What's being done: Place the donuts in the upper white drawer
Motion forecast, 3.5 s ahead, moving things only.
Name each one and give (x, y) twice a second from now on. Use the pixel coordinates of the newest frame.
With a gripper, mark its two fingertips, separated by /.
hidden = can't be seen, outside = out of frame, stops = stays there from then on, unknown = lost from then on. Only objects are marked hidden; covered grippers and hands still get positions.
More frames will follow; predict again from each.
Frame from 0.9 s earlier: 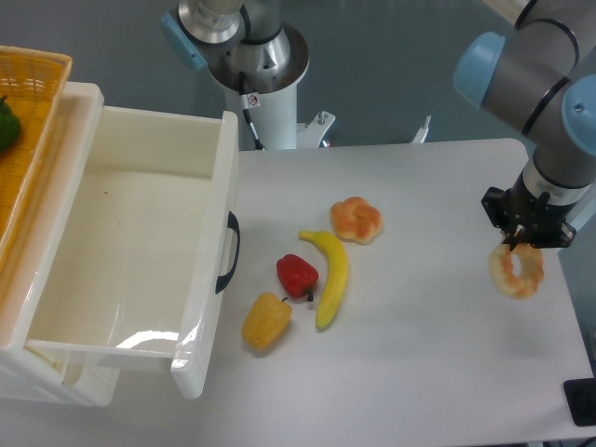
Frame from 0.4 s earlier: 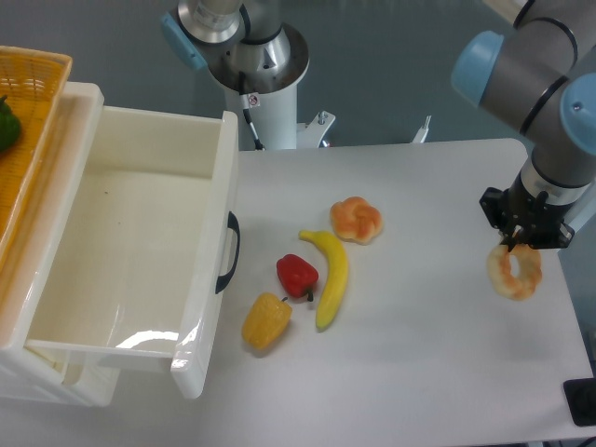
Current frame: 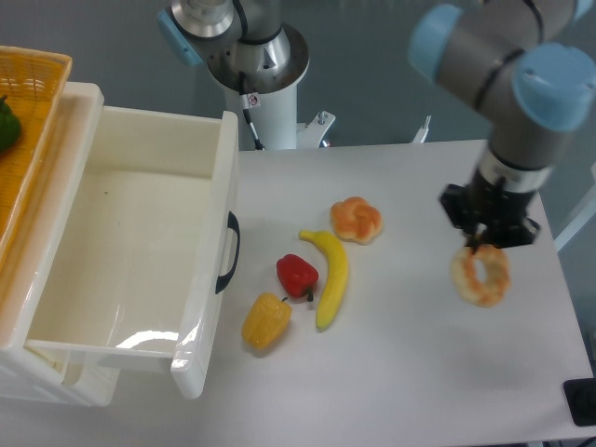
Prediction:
ring-shaped glazed donut: (481, 276) (379, 261) (253, 241) (161, 227) (143, 221) (141, 218) (135, 216) (128, 214)
gripper: (479, 246)/(479, 246) (388, 237)/(388, 237) (230, 209)/(230, 209) (149, 196)/(149, 195) (162, 210)/(115, 168) (175, 199)/(127, 158) (284, 201)/(226, 173) (412, 188)/(350, 173)

